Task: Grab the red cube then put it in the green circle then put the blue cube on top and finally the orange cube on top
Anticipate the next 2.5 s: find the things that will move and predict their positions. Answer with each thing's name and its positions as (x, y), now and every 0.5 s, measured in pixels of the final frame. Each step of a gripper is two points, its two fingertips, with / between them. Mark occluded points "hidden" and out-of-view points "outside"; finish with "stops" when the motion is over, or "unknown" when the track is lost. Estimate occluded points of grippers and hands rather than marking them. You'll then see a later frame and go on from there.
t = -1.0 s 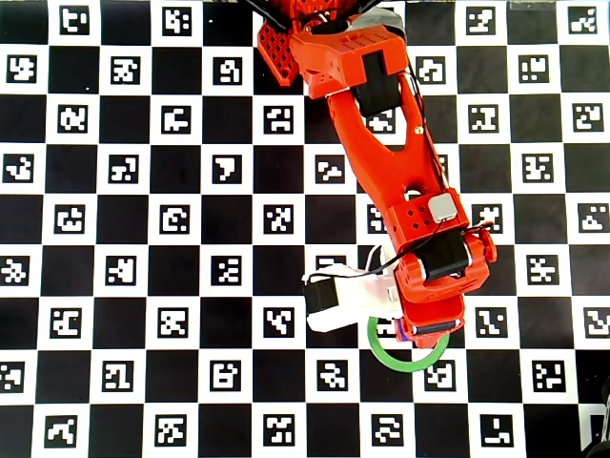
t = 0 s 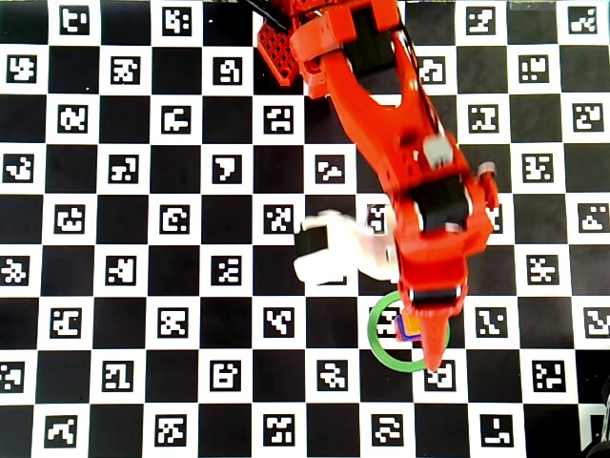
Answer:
red robot gripper: (433, 369)/(417, 298) (414, 254)/(380, 202) (308, 184)/(298, 182) (313, 176)/(305, 174) (318, 171)/(310, 170) (319, 170)/(312, 169)

